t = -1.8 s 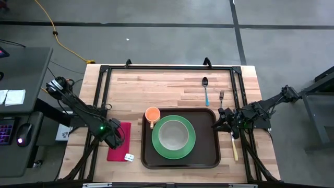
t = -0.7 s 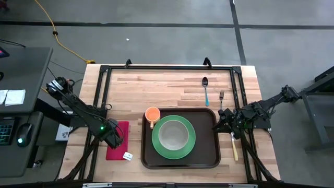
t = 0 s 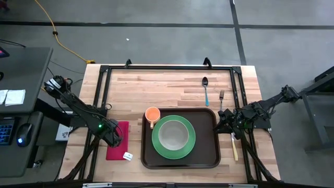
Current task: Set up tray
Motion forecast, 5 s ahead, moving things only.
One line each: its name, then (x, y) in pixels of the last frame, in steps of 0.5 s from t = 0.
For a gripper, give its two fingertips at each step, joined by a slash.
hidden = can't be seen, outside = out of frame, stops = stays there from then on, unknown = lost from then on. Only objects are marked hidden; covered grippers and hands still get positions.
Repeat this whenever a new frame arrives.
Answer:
red cloth napkin: (118, 140) (118, 140) (118, 138) (121, 137) (121, 132) (121, 125) (125, 119) (132, 115) (142, 115) (151, 114) (167, 115)
robot's left gripper: (109, 135)/(113, 139) (112, 137)/(113, 137) (112, 135)/(112, 135) (117, 134)/(117, 134) (116, 131)/(116, 131) (115, 127)/(115, 127) (119, 122)/(120, 122) (125, 117)/(125, 118) (133, 118)/(133, 118) (141, 118)/(141, 118) (159, 114)/(159, 114)
robot's right gripper: (215, 133)/(213, 131) (215, 133)/(213, 131) (215, 133)/(213, 131) (215, 133)/(213, 131) (215, 133)/(213, 131) (215, 133)/(213, 130) (215, 132)/(213, 130) (214, 130)/(212, 128) (212, 126)/(211, 123) (213, 119)/(212, 117) (213, 116)/(211, 114)

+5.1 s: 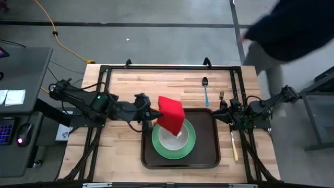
red cloth napkin: (171, 115) (177, 116) (181, 117) (185, 116) (187, 111) (188, 109) (188, 109) (187, 109) (187, 109) (187, 110) (188, 112)
robot's left gripper: (162, 114)/(162, 114) (171, 114)/(171, 114) (173, 115)/(173, 115) (179, 113)/(179, 113) (182, 107)/(182, 107) (182, 105)/(182, 105) (182, 105)/(182, 105) (181, 105)/(181, 105) (180, 106)/(180, 106) (180, 107)/(180, 107) (175, 109)/(176, 111)
robot's right gripper: (213, 116)/(212, 114) (214, 115)/(212, 112) (214, 112)/(213, 110) (212, 116)/(210, 114) (210, 118)/(208, 115) (205, 119)/(202, 115) (199, 119)/(197, 114) (195, 118)/(192, 113) (193, 117)/(191, 113) (192, 113)/(192, 113) (192, 113)/(192, 113)

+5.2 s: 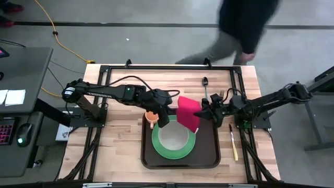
red cloth napkin: (188, 113) (195, 119) (201, 122) (203, 125) (206, 128) (208, 132) (207, 131) stops
robot's left gripper: (171, 110)/(172, 113) (158, 112)/(159, 115) (151, 105)/(152, 109) (145, 101)/(146, 105) (142, 106)/(143, 110) (138, 109)/(139, 113) (139, 113)/(140, 117) (139, 114)/(139, 118) stops
robot's right gripper: (193, 114)/(193, 114) (199, 118)/(199, 118) (205, 120)/(205, 120) (206, 123)/(206, 123) (208, 127)/(208, 127) (210, 131)/(210, 131) (209, 129)/(209, 129) (207, 131)/(207, 131) stops

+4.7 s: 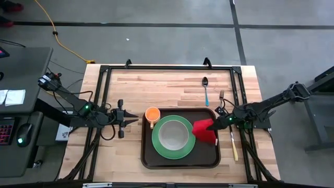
robot's right gripper: (206, 129)/(206, 129) (206, 131)/(206, 131) (206, 130)/(206, 130) (209, 139)/(209, 139) (208, 137)/(208, 137) (204, 129)/(204, 129) (206, 127)/(206, 127) (208, 129)/(208, 129) (208, 130)/(208, 130) (209, 132)/(211, 133) (210, 132)/(212, 133)

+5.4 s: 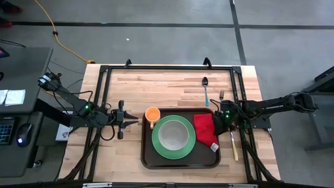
robot's right gripper: (213, 135)/(214, 135) (216, 137)/(217, 138) (213, 139)/(214, 139) (215, 146)/(216, 145) (212, 150)/(214, 149) (208, 149)/(209, 147) (205, 147)/(205, 145) (205, 144)/(205, 141) stops

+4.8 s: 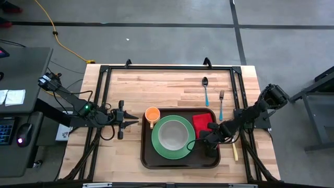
robot's right gripper: (206, 145)/(206, 142) (205, 142)/(205, 142) (205, 144)/(205, 144) (206, 140)/(206, 140) (208, 147)/(208, 147) (217, 154)/(217, 154) (219, 146)/(220, 145) (215, 146)/(218, 142) (213, 145)/(217, 142) (212, 147)/(215, 145) (212, 146)/(214, 144)

